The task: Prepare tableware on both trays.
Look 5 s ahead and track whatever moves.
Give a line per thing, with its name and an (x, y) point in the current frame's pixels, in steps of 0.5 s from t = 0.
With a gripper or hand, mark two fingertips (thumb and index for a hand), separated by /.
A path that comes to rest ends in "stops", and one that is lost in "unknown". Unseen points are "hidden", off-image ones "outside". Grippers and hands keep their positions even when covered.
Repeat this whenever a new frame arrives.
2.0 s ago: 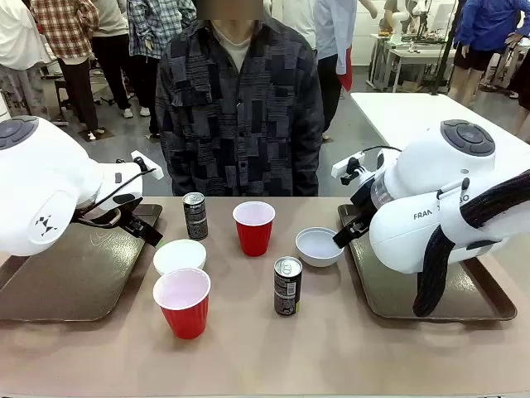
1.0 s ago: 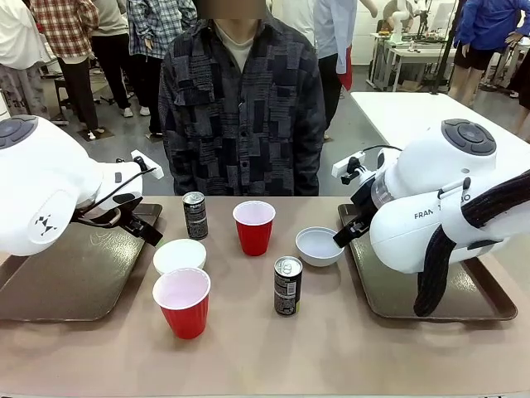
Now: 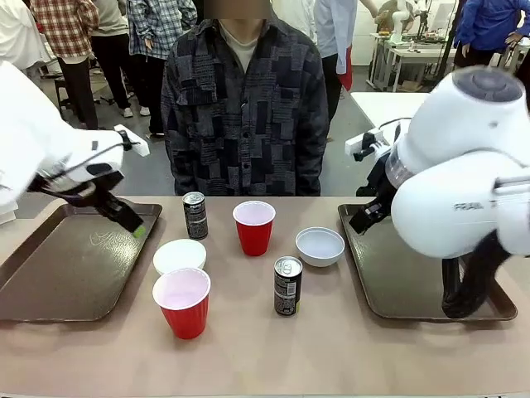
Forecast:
black drink can: (195, 216) (195, 216) (195, 216) (195, 216) (195, 216) (195, 216) (195, 216) (195, 216) (195, 216) (195, 216) (183, 205)
hand on the left: outside outside outside outside outside outside outside (197, 185)/(188, 190) (203, 175)/(181, 188) (210, 202)/(197, 213) (198, 193)/(183, 201)
robot's left gripper: (138, 233)/(110, 214) (88, 241)/(60, 216) (85, 233)/(54, 209) (94, 213)/(73, 215) (44, 166)/(41, 196) (18, 167)/(13, 198) (2, 171)/outside stops
robot's right gripper: (392, 211)/(358, 230) (432, 221)/(384, 241) (445, 224)/(395, 246) (420, 217)/(387, 208) (450, 205)/(439, 167) (512, 216)/(508, 173) (519, 229)/(515, 185) (523, 230)/(517, 186) (523, 230)/(517, 186) (518, 228)/(509, 186) (487, 201)/(455, 172)

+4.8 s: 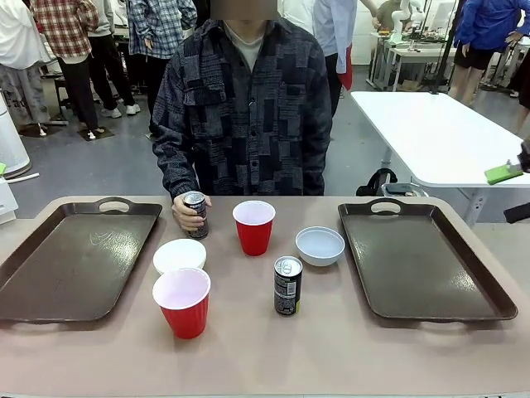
black drink can: (195, 216) (164, 190) (79, 211) (72, 215) stops
light blue bowl: (320, 246) (320, 246) (320, 246) (320, 246) (320, 246) (320, 246) (320, 246) (320, 246) (315, 244) (371, 221) (408, 217)
hand on the left: (210, 204)/(197, 213) (180, 177)/(162, 184) (85, 203)/(70, 215) (83, 201)/(60, 196) outside outside outside outside outside outside outside
hand on the right: outside outside outside outside outside outside outside outside (301, 172)/(300, 183) (265, 198)/(281, 211) (247, 212)/(273, 225)
robot's right gripper: (504, 215)/(483, 178) (460, 177)/(417, 156) (414, 190)/(367, 187) (401, 192)/(355, 189) (383, 204)/(341, 203) (353, 230)/(318, 229) (350, 237)/(324, 235) (338, 243)/(332, 243) (336, 243)/(335, 243) (369, 218)/(368, 218) (460, 215)/(458, 215)

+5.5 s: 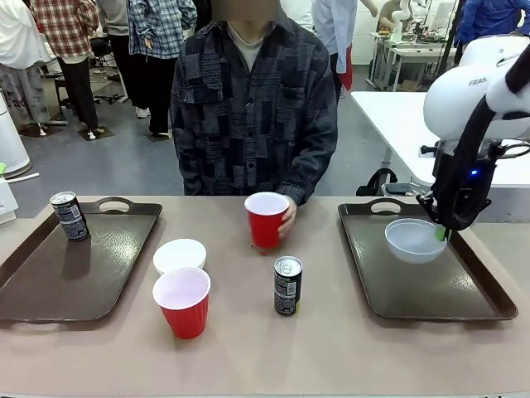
light blue bowl: (416, 240) (413, 243) (422, 255) (420, 256) (405, 249) (391, 265) stops
red plastic cup: (267, 219) (352, 201) (384, 211) (389, 220) stops
hand on the left: outside outside outside outside outside outside outside outside (198, 191)/(191, 201) (199, 208)/(172, 225) (205, 266)/(140, 292)
hand on the right: (255, 207)/(283, 219) (334, 192)/(371, 205) (360, 207)/(400, 209) (364, 217)/(402, 211) outside outside outside outside outside outside outside
robot's right gripper: (442, 239)/(441, 239) (433, 240)/(432, 240) (461, 247)/(459, 248) (453, 254)/(451, 255) (429, 249)/(427, 249) (416, 263)/(415, 263) (433, 263)/(397, 262) (433, 245)/(402, 245) (450, 223)/(404, 223) stops

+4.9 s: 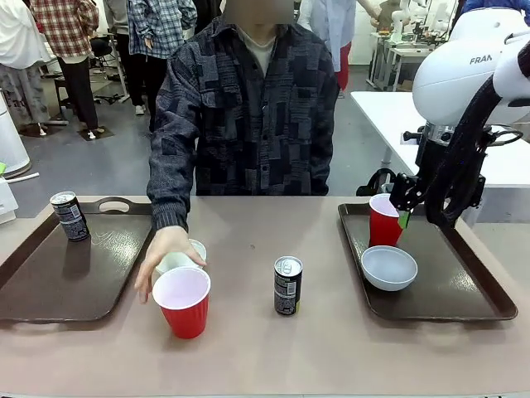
red plastic cup: (183, 302) (184, 303) (187, 285) (220, 150) (245, 78) (234, 99) (175, 151) (103, 204) (94, 226) stops
hand on the left: (205, 265)/(137, 289) (206, 274)/(151, 303) (202, 256)/(154, 291) (242, 150)/(219, 172) (241, 83)/(264, 94) (213, 94)/(243, 103) (174, 139)/(163, 153) (128, 190)/(80, 207) (126, 199)/(97, 204) outside outside
robot's left gripper: (2, 173)/outside (14, 168)/outside (37, 214)/(10, 211) (63, 246)/(36, 233) (71, 246)/(42, 234) (88, 229)/(54, 220) (122, 239)/(88, 228) (44, 251)/(14, 236) (53, 257)/(23, 242) (68, 256)/(38, 243) (114, 263)/(82, 251)
robot's right gripper: (448, 226)/(403, 226) (442, 226)/(399, 219) (455, 234)/(426, 206) (460, 234)/(440, 198) (457, 234)/(437, 199) (471, 232)/(456, 192) (501, 227)/(489, 184) stops

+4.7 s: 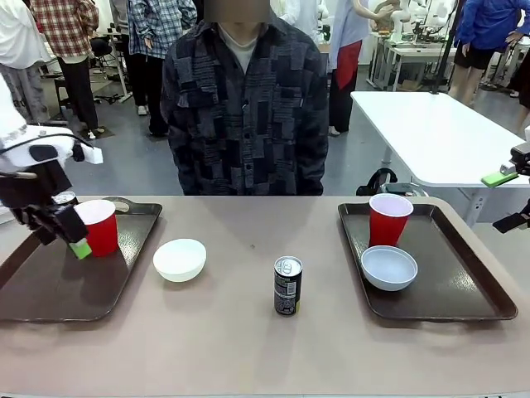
white bowl: (180, 260) (180, 260) (180, 260) (180, 260) (180, 260) (180, 259) (171, 255) (151, 249) (130, 243) (101, 247) (74, 255)
black drink can: (287, 286) (287, 286) (287, 286) (287, 286) (287, 286) (287, 286) (285, 274) (279, 244) (273, 213) (265, 158) (281, 116)
hand on the right: outside outside outside outside outside (300, 198)/(307, 208) (286, 221)/(299, 231) (277, 206)/(289, 227) (268, 192)/(279, 223) (270, 143)/(259, 165) (291, 104)/(268, 114)
robot's left gripper: (84, 256)/(54, 244) (133, 268)/(100, 257) (157, 263)/(124, 253) (158, 265)/(125, 255) (175, 262)/(151, 255) (176, 259)/(162, 256) (172, 256)/(167, 254) (162, 244)/(161, 244) (122, 238)/(120, 238) (73, 251)/(71, 251) (59, 254)/(57, 253)

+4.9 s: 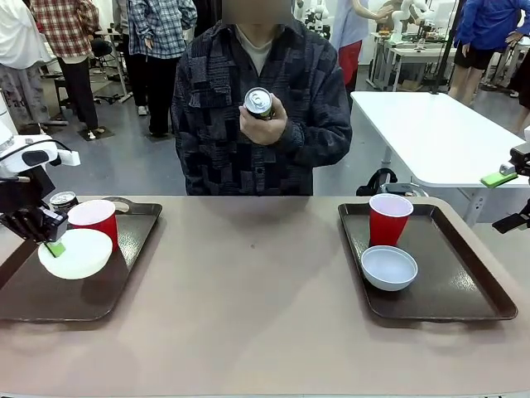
white bowl: (75, 254) (69, 258) (63, 264) (60, 271) (59, 276) stops
black drink can: (259, 108) (369, 148) (437, 191) (439, 229) stops
hand on the right: (272, 96)/(241, 108) (365, 136)/(378, 138) (423, 181)/(460, 178) (429, 223)/(458, 222) outside outside outside outside outside outside outside
robot's left gripper: (59, 254)/(57, 253) (58, 255)/(57, 255) (45, 260)/(44, 259) (48, 270)/(46, 269) (59, 274)/(33, 266) (54, 260)/(31, 253) (48, 250)/(14, 240) (39, 245)/(2, 235) (42, 241)/(4, 236) (50, 195)/(30, 218) (5, 161)/outside

